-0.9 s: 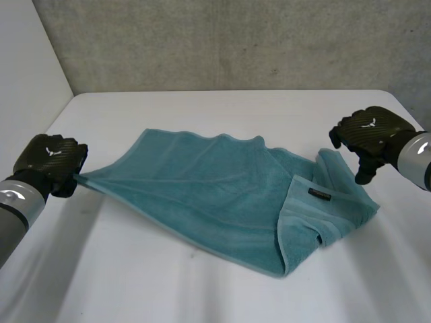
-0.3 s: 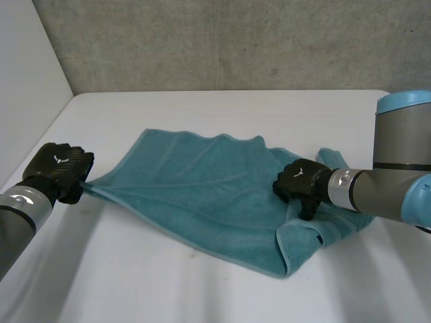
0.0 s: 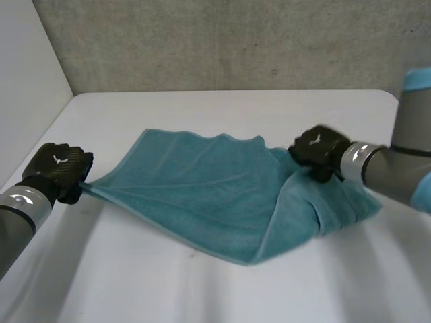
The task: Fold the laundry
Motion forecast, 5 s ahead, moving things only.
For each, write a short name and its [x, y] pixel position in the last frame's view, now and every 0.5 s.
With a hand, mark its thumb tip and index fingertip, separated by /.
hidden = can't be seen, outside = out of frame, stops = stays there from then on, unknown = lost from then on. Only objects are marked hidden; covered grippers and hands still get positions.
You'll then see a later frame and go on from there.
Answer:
teal towel: [234, 190] [237, 202] [246, 63] [235, 119] [231, 185] [233, 189] [236, 179] [237, 175] [237, 175] [234, 177] [230, 180]
left robot hand: [78, 190]/[84, 180] [74, 227]/[81, 215] outside [103, 159]/[107, 145] [57, 211]/[63, 199] [72, 198]/[81, 174] [105, 166]/[119, 127] [118, 167]/[130, 113] [115, 183]/[122, 123] [112, 187]/[116, 127] [110, 186]/[113, 126]
right robot hand: [314, 175]/[301, 166] [393, 233]/[372, 215] outside [348, 186]/[339, 166] [405, 223]/[389, 206] [400, 203]/[385, 177] [377, 166]/[365, 126] [381, 172]/[370, 126] [386, 198]/[380, 166] [329, 207]/[320, 186] [237, 208]/[220, 190]

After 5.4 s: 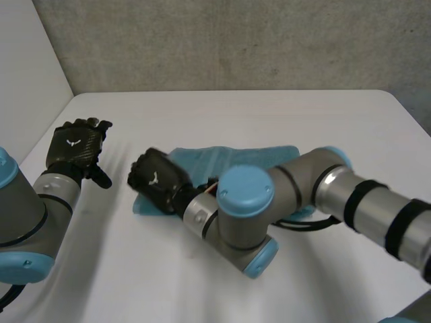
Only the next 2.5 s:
teal towel: [226, 182] [226, 182] [224, 182] [231, 190] [222, 193] [222, 195]
left robot hand: [108, 185]/[110, 124] [148, 183]/[162, 121] [158, 196]/[168, 147] [143, 184]/[158, 122] [154, 166]/[167, 103] [199, 219]/[203, 170]
right robot hand: [164, 209]/[140, 192] [286, 185]/[273, 131] [304, 206]/[298, 190] [293, 151]/[277, 121] [230, 170]/[203, 112] [249, 214]/[239, 168]

